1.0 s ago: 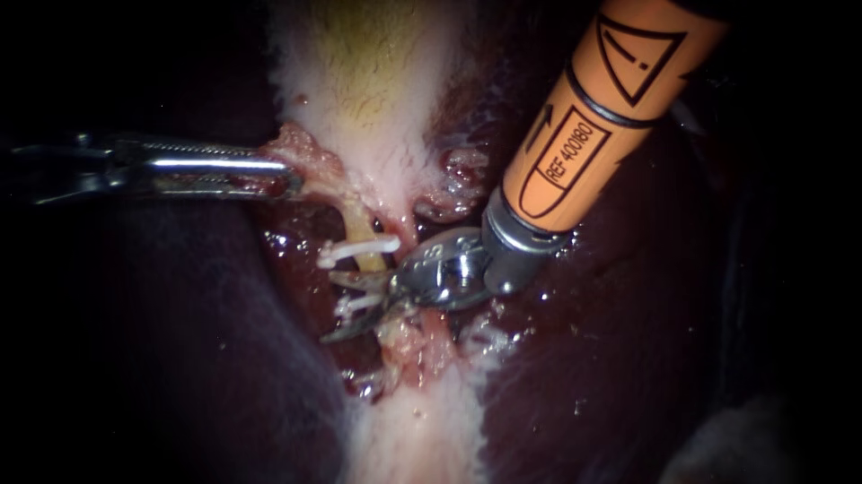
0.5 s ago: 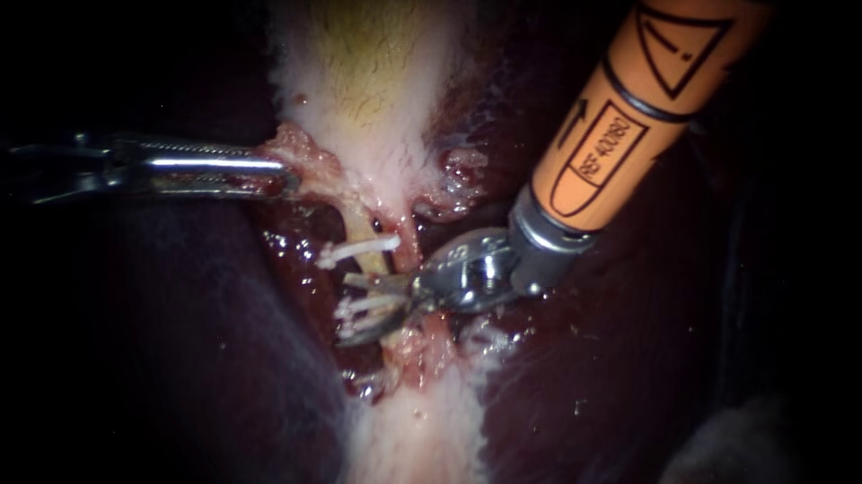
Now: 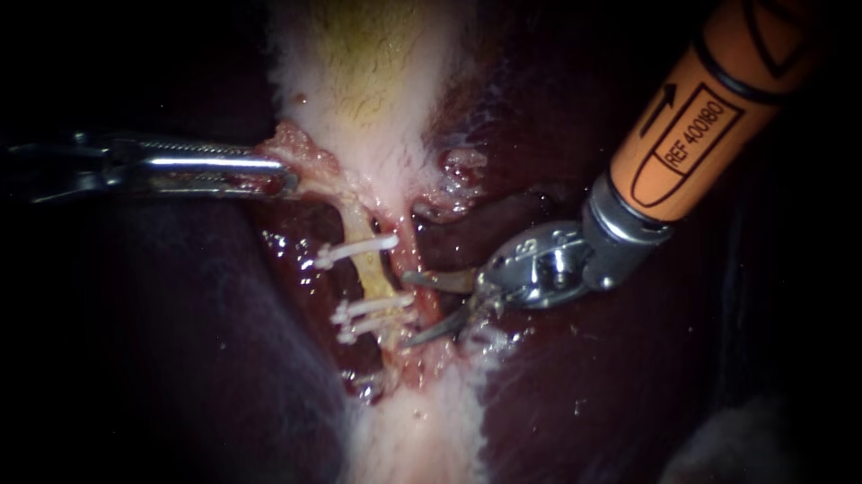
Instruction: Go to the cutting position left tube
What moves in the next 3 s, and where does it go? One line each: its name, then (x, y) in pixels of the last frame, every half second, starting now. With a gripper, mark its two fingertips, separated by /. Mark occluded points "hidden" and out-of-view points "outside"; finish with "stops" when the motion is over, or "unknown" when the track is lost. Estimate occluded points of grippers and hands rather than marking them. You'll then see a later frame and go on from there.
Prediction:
yellowish tube with white clips: (370, 272) (370, 272) (367, 272) (358, 276) (338, 281) (334, 280) (327, 276)
right gripper: (403, 277)/(400, 346) (384, 257)/(373, 323) (370, 255)/(341, 321) (334, 268)/(314, 329) (273, 281)/(272, 340) (265, 276)/(261, 333) (253, 270)/(248, 327)

